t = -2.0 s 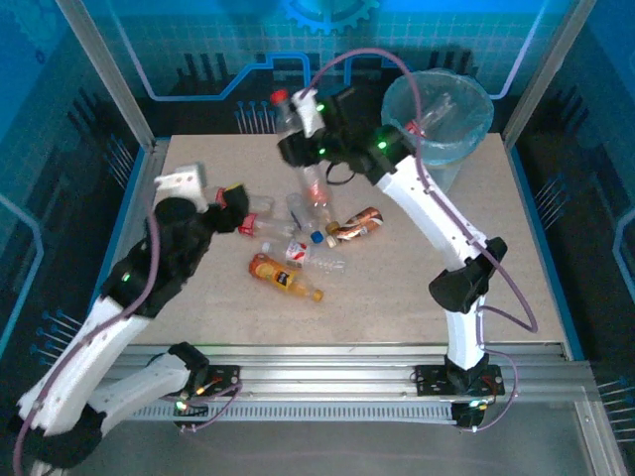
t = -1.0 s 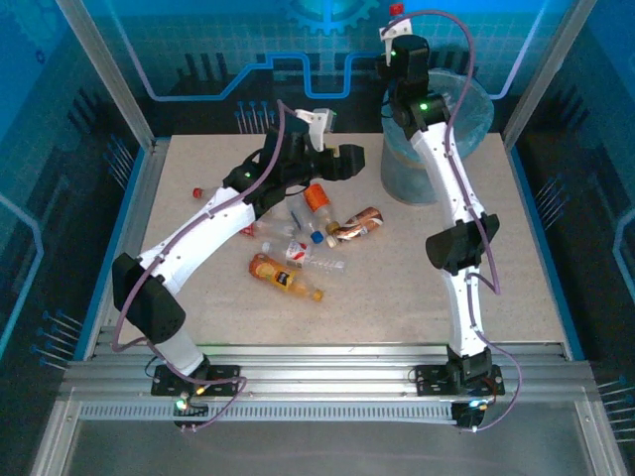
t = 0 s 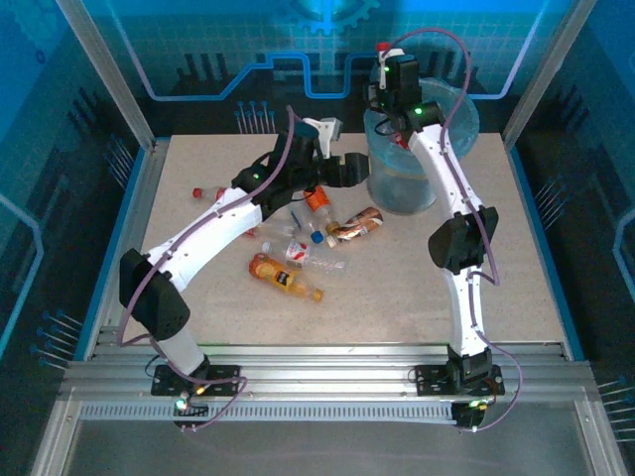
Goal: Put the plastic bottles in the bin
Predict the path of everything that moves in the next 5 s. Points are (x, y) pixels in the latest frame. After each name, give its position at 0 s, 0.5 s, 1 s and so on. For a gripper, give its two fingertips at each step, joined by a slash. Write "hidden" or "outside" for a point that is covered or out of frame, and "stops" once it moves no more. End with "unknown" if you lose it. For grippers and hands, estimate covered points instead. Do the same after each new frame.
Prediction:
clear bottle with red cap: (388, 91) (393, 97) (399, 103) (399, 112) (396, 121) stops
robot's left gripper: (341, 163)/(366, 164) (341, 164)/(367, 165) (340, 168)/(366, 168) (339, 170)/(366, 170) (338, 170)/(365, 170) (336, 177)/(363, 177) (332, 180)/(358, 180) (324, 186)/(351, 185) (317, 174)/(343, 173) (269, 197)/(299, 199) (225, 265)/(257, 261)
robot's right gripper: (372, 90)/(389, 88) (399, 86)/(417, 85) (394, 106)/(413, 103) (391, 106)/(416, 102) (387, 106)/(415, 102) (387, 106)/(404, 105) (387, 119)/(401, 119) (386, 132)/(399, 133) (380, 107)/(407, 107) (313, 142)/(338, 124) (296, 258)/(305, 230)

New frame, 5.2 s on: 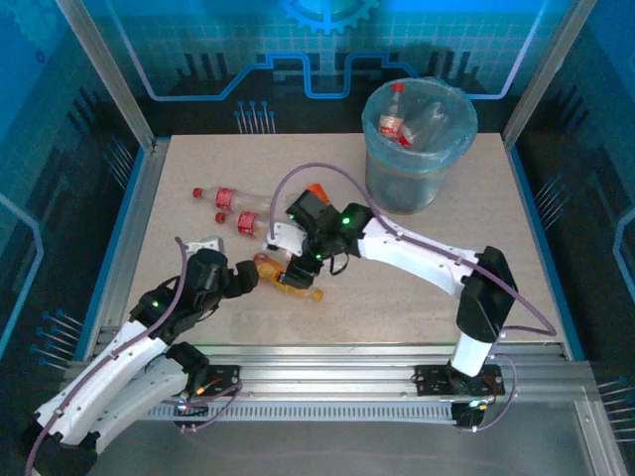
orange bottle with yellow label: (284, 278) (284, 279) (281, 286) (277, 291) (287, 254) (326, 169) (380, 82) (388, 95) (396, 106) (400, 113) (401, 117)
robot's left gripper: (219, 274)/(250, 267) (190, 298)/(219, 281) (183, 303)/(211, 284) (181, 302)/(209, 283) (163, 278)/(195, 261) (205, 216)/(240, 210) (309, 143)/(339, 147) (346, 146)/(375, 152) (348, 150)/(376, 156) (347, 152)/(376, 157) (346, 155)/(375, 160)
robot's right gripper: (290, 278)/(298, 251) (258, 282)/(273, 261) (249, 296)/(263, 275) (250, 296)/(260, 279) (238, 263)/(251, 248) (299, 146)/(316, 137) (365, 33)/(389, 26) (376, 59)/(396, 52) (384, 98)/(402, 91) (392, 103)/(414, 97) (393, 96)/(420, 92)

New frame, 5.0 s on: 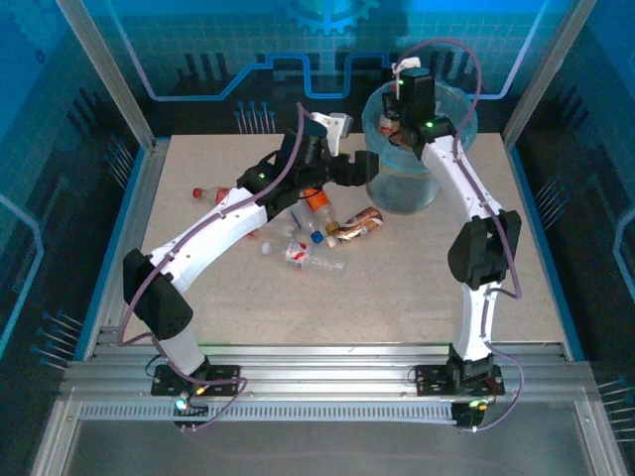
orange bottle with yellow label: (401, 117) (407, 118) hidden hidden hidden hidden hidden (408, 142) stops
robot's left gripper: (346, 155)/(375, 160) (346, 156)/(375, 160) (346, 156)/(375, 160) (343, 155)/(372, 159) (322, 152)/(354, 155) (317, 163)/(348, 166) (261, 201)/(295, 201) (206, 257)/(240, 247) (187, 275)/(222, 262) stops
robot's right gripper: (394, 96)/(420, 91) (393, 94)/(424, 89) (392, 86)/(425, 82) (378, 79)/(415, 73) (363, 77)/(402, 68) (368, 73)/(408, 63) (310, 167)/(335, 145) (276, 246)/(287, 223) (260, 258)/(270, 239) (261, 267)/(271, 247) (267, 267)/(272, 253)

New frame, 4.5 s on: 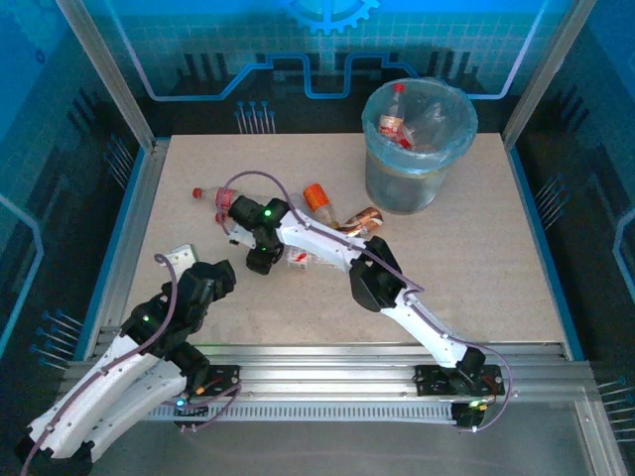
clear bottle with red cap: (392, 119) (392, 119) (392, 119) (392, 119) (392, 119) (392, 119) (390, 120) (383, 127) (379, 132) (376, 135) (374, 138)
clear bottle with white cap: (307, 258) (309, 259) (313, 240) (352, 177) (416, 102) (421, 113) (418, 120) (414, 123) (411, 126) (407, 129) (404, 133)
small brown bottle: (357, 226) (357, 226) (357, 226) (357, 226) (357, 226) (357, 226) (357, 227) (358, 233) (359, 237) (360, 240) (360, 244)
bin with blue liner: (417, 145) (417, 145) (417, 145) (417, 145) (417, 145) (417, 145) (415, 146) (409, 153) (406, 156) stops
robot's left gripper: (187, 278)/(221, 265) (186, 278)/(221, 265) (186, 272)/(219, 259) (231, 183)/(267, 179) (357, 109)/(388, 115) (380, 117)/(410, 121) (378, 130)/(407, 132) (378, 132)/(406, 135) (375, 138)/(404, 140) (371, 136)/(400, 138) (350, 136)/(379, 135)
robot's right gripper: (261, 267)/(271, 247) (267, 267)/(272, 253) (258, 242)/(262, 231) (288, 148)/(297, 138) (409, 21)/(425, 17) (403, 62)/(416, 60) (397, 71)/(409, 68) (394, 76)/(406, 74) (392, 86)/(403, 85) (392, 85)/(403, 83) (391, 77)/(402, 76)

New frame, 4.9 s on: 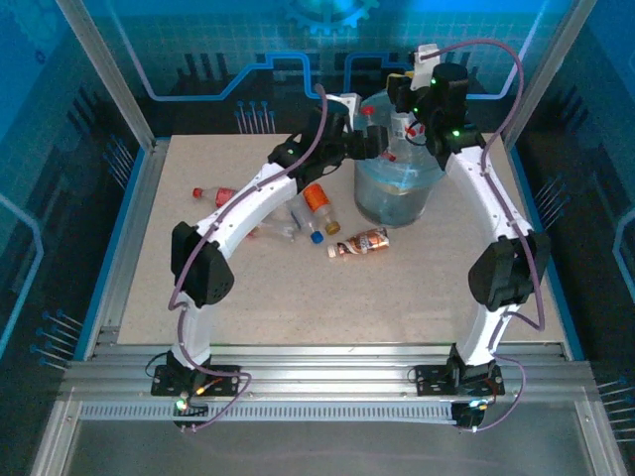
clear bottle with white cap: (405, 131) (399, 139) (395, 145) (395, 143) (398, 139) stops
robot's left gripper: (353, 135)/(382, 135) (347, 140)/(376, 137) (348, 140)/(376, 136) (348, 140)/(376, 136) (349, 143)/(376, 138) (349, 144)/(376, 139) (348, 144)/(376, 139) (347, 145)/(374, 140) (323, 135)/(353, 132) (278, 197)/(310, 203) (283, 219)/(310, 241)
robot's right gripper: (394, 78)/(405, 76) (378, 79)/(388, 75) (379, 95)/(388, 91) (378, 94)/(389, 89) (391, 74)/(404, 69) (392, 100)/(404, 96) (398, 99)/(420, 94) (395, 76)/(413, 73) (362, 113)/(383, 106) (352, 208)/(375, 202) (362, 236)/(391, 252)

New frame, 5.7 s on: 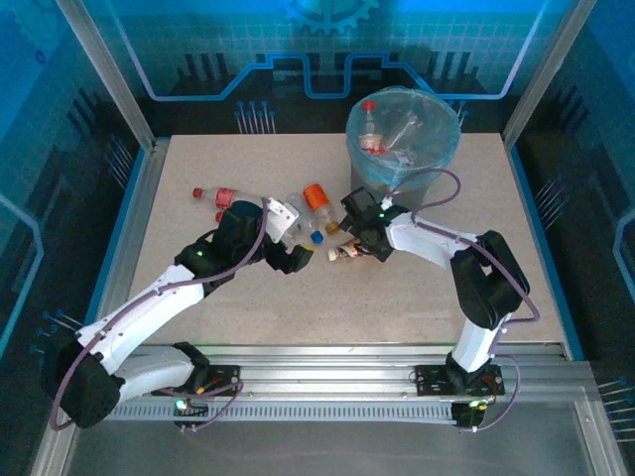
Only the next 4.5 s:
small brown bottle: (360, 247) (356, 251) (355, 252) (357, 251) (360, 254) (357, 245) (362, 206) (370, 158) (400, 96) (393, 97)
robot's left gripper: (283, 222)/(309, 247) (283, 222)/(309, 247) (283, 222)/(309, 247) (283, 222)/(309, 247) (284, 224)/(310, 247) (291, 197)/(319, 217) (304, 157)/(334, 174) (322, 100)/(355, 113) (352, 92)/(381, 97) (354, 109)/(382, 113)
robot's right gripper: (353, 225)/(379, 246) (350, 230)/(373, 250) (350, 240)/(370, 255) (355, 237)/(378, 251) (361, 236)/(377, 246) (349, 227)/(366, 233) (349, 196)/(367, 195) (362, 138)/(382, 135) (397, 76)/(419, 75) (386, 78)/(406, 74)

